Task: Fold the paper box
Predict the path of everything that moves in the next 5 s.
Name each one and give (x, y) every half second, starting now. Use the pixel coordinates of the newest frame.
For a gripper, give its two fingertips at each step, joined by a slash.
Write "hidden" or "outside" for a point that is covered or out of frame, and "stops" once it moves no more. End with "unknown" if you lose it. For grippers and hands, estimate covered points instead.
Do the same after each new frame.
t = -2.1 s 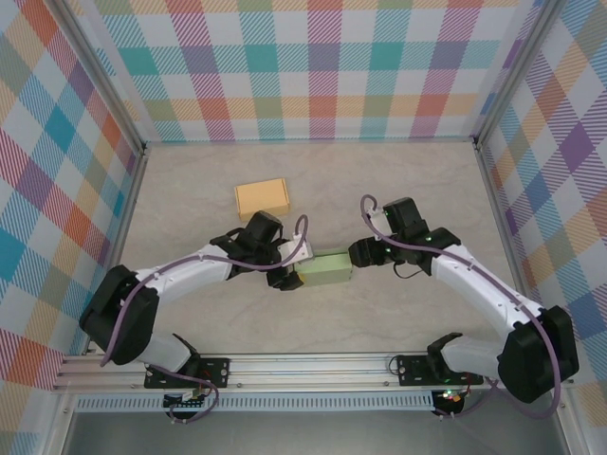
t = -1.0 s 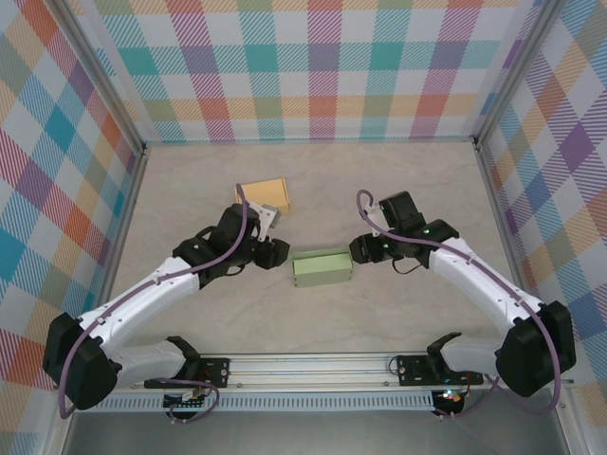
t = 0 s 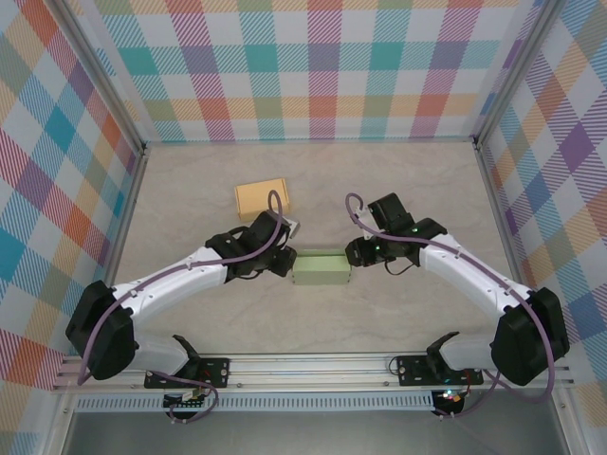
green paper box: (321, 267) (320, 267) (317, 269) (315, 270) (312, 271) (312, 258) (313, 249) (315, 247) stops
robot's left gripper: (284, 254)/(290, 257) (290, 257)/(291, 257) (290, 255)/(290, 255) (286, 253)/(286, 253) (285, 254)/(285, 254) (284, 243)/(284, 243) (286, 241)/(287, 241) (288, 237)/(288, 237) (288, 235)/(288, 235) (289, 235)/(289, 235) (283, 237)/(291, 237)
robot's right gripper: (349, 256)/(357, 253) (344, 255)/(350, 254) (343, 254)/(348, 254) (341, 252)/(343, 252) (341, 256)/(342, 255) (341, 241)/(341, 241) (341, 238)/(341, 238) (343, 234)/(344, 234) (344, 229)/(345, 229) stops

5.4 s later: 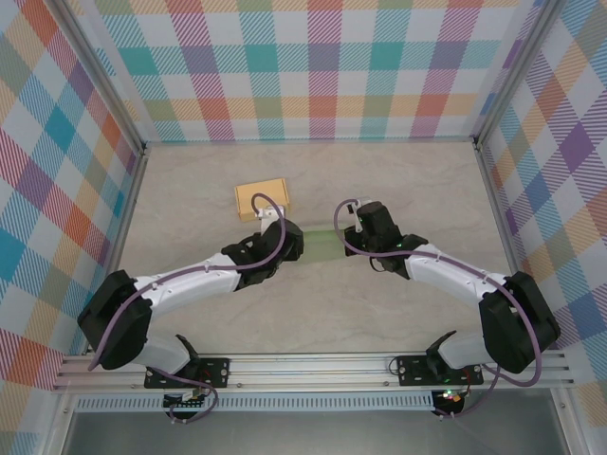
robot's left gripper: (271, 235)/(293, 235) (276, 230)/(298, 229) (280, 230)/(292, 227) (283, 236)/(290, 234) (287, 233)/(293, 231) (287, 234)/(292, 232) (286, 238)/(290, 237) (283, 244)/(293, 240) (279, 243)/(294, 239) (282, 239)/(298, 234) (292, 246)/(301, 243)

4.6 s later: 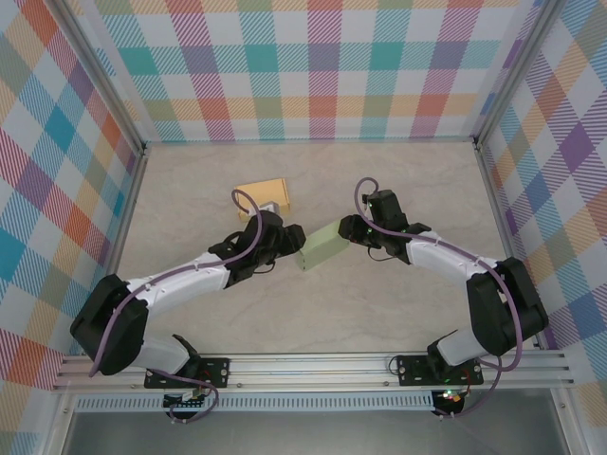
green paper box: (322, 246) (322, 246) (321, 247) (321, 247) (322, 247) (321, 248) (320, 248) (322, 244) (328, 229) (331, 213) (326, 209)
robot's left gripper: (285, 238)/(300, 234) (293, 246)/(300, 243) (291, 250)/(301, 247) (288, 255)/(302, 252) (292, 258)/(302, 256) (282, 256)/(294, 255) (306, 223)/(328, 239) (307, 235)/(321, 253) (310, 229)/(316, 242) (322, 209)/(327, 227) (317, 210)/(328, 242)
robot's right gripper: (341, 229)/(350, 232) (341, 229)/(349, 232) (340, 229)/(348, 232) (340, 229)/(347, 231) (340, 229)/(347, 231) (340, 229)/(346, 231) (339, 230)/(347, 232) (340, 230)/(347, 233) (354, 227)/(374, 233) (378, 228)/(409, 238) (381, 230)/(414, 239)

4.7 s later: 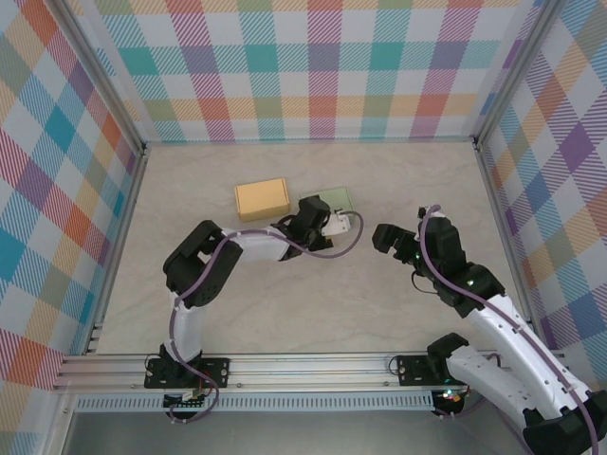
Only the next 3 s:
robot's left gripper: (319, 204)/(327, 234) (296, 201)/(319, 232) (185, 223)/(225, 224) (167, 249)/(201, 241) (183, 231)/(216, 226) (197, 223)/(229, 222) (196, 224)/(227, 223)
robot's right gripper: (380, 230)/(411, 240) (386, 227)/(420, 235) (390, 228)/(426, 231) (396, 233)/(432, 232) (397, 227)/(431, 225) (395, 224)/(428, 220) (404, 213)/(436, 213)

